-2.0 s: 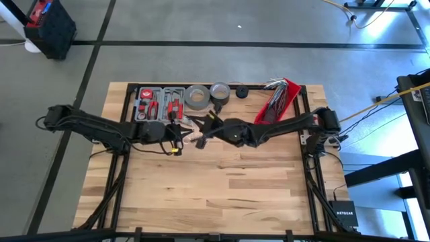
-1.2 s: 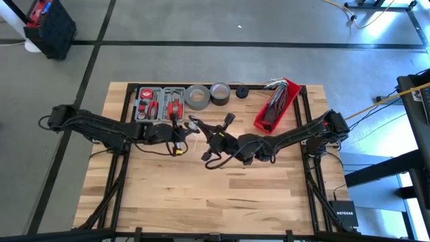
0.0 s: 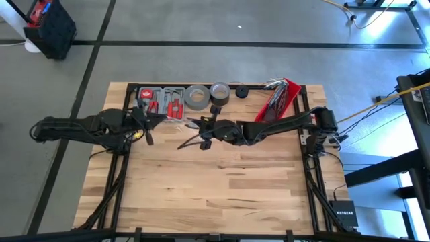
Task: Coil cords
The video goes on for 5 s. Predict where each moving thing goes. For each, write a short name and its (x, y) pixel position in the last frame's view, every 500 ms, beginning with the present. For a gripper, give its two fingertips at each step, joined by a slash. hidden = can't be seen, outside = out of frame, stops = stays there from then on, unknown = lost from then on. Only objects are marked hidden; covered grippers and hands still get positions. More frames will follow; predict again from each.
thin white cord: (184, 124) (185, 122) (185, 124) (189, 127) (194, 129) (193, 128) (192, 128) (192, 130) (187, 128) (183, 122) (187, 122)
robot's left gripper: (168, 116)/(168, 116) (184, 124)/(184, 124) (182, 116)/(182, 116) (187, 124)/(187, 124) (197, 132)/(197, 132) (197, 134)/(197, 134) (195, 132)/(195, 132) (191, 127)/(191, 127) (175, 115)/(175, 115) (170, 119)/(170, 119) (182, 123)/(182, 123)
robot's right gripper: (194, 120)/(194, 120) (191, 117)/(191, 117) (191, 119)/(191, 119) (190, 119)/(190, 118) (189, 116)/(189, 116) (195, 115)/(195, 114) (197, 125)/(197, 125) (201, 131)/(201, 131) (193, 132)/(193, 132) (196, 118)/(196, 117) (192, 116)/(192, 115)

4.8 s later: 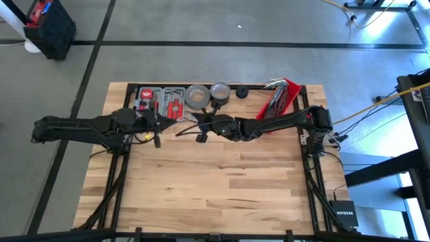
black spool: (191, 118) (189, 120) (187, 121) (186, 123) (187, 128) (188, 127) (188, 132) (191, 126) (191, 121) stops
thin white cord: (185, 120) (188, 126) (189, 128) (189, 129) (187, 129) (187, 127) (184, 130) (184, 125) (186, 123) (187, 123) (188, 126)
robot's left gripper: (177, 121)/(177, 121) (192, 128)/(192, 128) (195, 129)/(195, 129) (194, 131)/(194, 131) (191, 133)/(191, 133) (187, 131)/(187, 131) (176, 119)/(176, 119) (170, 118)/(170, 118) (182, 128)/(182, 128) (192, 133)/(192, 133) (194, 132)/(194, 132)
robot's right gripper: (193, 114)/(193, 114) (191, 116)/(191, 115) (187, 115)/(187, 114) (191, 122)/(191, 122) (191, 128)/(191, 128) (194, 124)/(194, 124) (192, 129)/(192, 129) (194, 120)/(194, 120) (191, 116)/(191, 115) stops

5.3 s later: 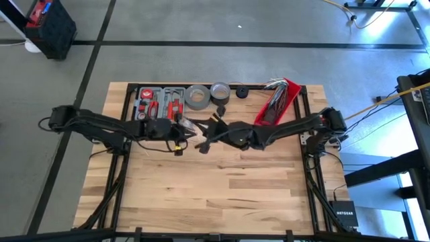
robot's left gripper: (196, 135)/(196, 135) (194, 135)/(194, 136) (187, 134)/(187, 137) (196, 137)/(196, 144) (200, 141)/(200, 146) (193, 132)/(193, 132) (174, 122)/(174, 122) (177, 128)/(177, 128) (187, 131)/(187, 131) (194, 132)/(194, 132) (194, 131)/(194, 132)
robot's right gripper: (192, 121)/(192, 120) (195, 122)/(195, 122) (197, 121)/(197, 120) (196, 121)/(197, 121) (196, 121)/(196, 121) (195, 124)/(195, 123) (193, 131)/(193, 131) (192, 124)/(192, 123) (190, 120)/(190, 120) stops

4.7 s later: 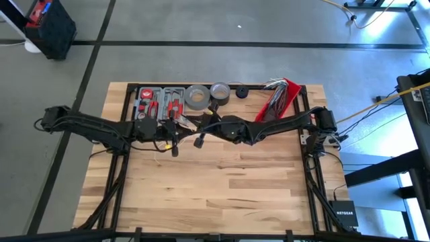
black spool: (188, 122) (184, 123) (186, 126) (186, 133) (188, 136) (187, 125) (185, 124) (183, 122) (185, 124) (187, 126) (189, 128)
robot's left gripper: (194, 131)/(194, 131) (193, 132)/(193, 132) (192, 134)/(192, 134) (187, 128)/(187, 128) (166, 117)/(166, 117) (169, 125)/(169, 125) (185, 130)/(185, 130) (193, 133)/(193, 133) (194, 133)/(194, 134) (191, 133)/(191, 133) (187, 128)/(187, 128)
robot's right gripper: (186, 118)/(186, 118) (189, 120)/(189, 120) (193, 126)/(193, 125) (192, 131)/(192, 130) (191, 133)/(191, 133) (189, 121)/(189, 121) (188, 119)/(188, 119) (186, 116)/(186, 116) (190, 121)/(190, 121) (194, 124)/(194, 124) (194, 127)/(194, 126)

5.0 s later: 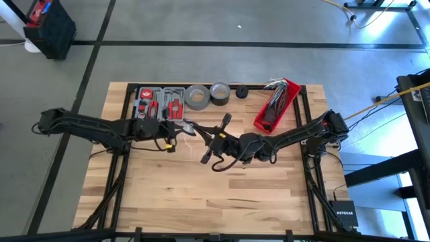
thin white cord: (188, 136) (181, 131) (180, 128) (186, 131) (192, 134) (185, 124) (187, 127) (185, 127) (184, 128) (187, 125) (190, 122)
robot's left gripper: (187, 128)/(187, 128) (170, 115)/(170, 115) (166, 115)/(166, 115) (180, 127)/(180, 127) (195, 134)/(195, 134) (196, 132)/(196, 132) (195, 134)/(196, 134) (184, 122)/(184, 122) (170, 113)/(170, 113) (175, 122)/(175, 122) (186, 124)/(186, 125)
robot's right gripper: (194, 127)/(194, 126) (192, 131)/(192, 130) (194, 122)/(194, 121) (191, 117)/(191, 117) (188, 117)/(188, 117) (188, 119)/(188, 119) (192, 125)/(192, 124) (192, 127)/(192, 127) (191, 129)/(191, 129) (193, 119)/(193, 118) (193, 117)/(193, 116)

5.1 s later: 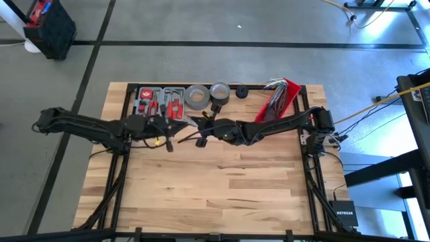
black spool: (192, 122) (191, 118) (189, 118) (187, 121) (186, 123) (186, 123) (188, 124) (191, 126) (194, 129) (197, 132) (193, 136)
thin white cord: (191, 122) (189, 118) (188, 119) (186, 121) (185, 123) (185, 124) (187, 124) (189, 126) (193, 129) (196, 133) (192, 137)
robot's left gripper: (188, 124)/(188, 124) (189, 128)/(189, 128) (195, 131)/(195, 131) (197, 131)/(197, 131) (195, 129)/(195, 130) (193, 128)/(193, 128) (186, 122)/(186, 123) (177, 121)/(177, 122) (180, 129)/(180, 130) (182, 132)/(182, 133) (182, 133)/(182, 133)
robot's right gripper: (192, 117)/(192, 116) (191, 113)/(191, 112) (189, 114)/(189, 114) (190, 119)/(190, 119) (191, 122)/(191, 121) (191, 122)/(191, 121) (191, 124)/(191, 123) (192, 123)/(192, 123) (195, 128)/(195, 128) (199, 130)/(199, 129) (193, 136)/(193, 136)

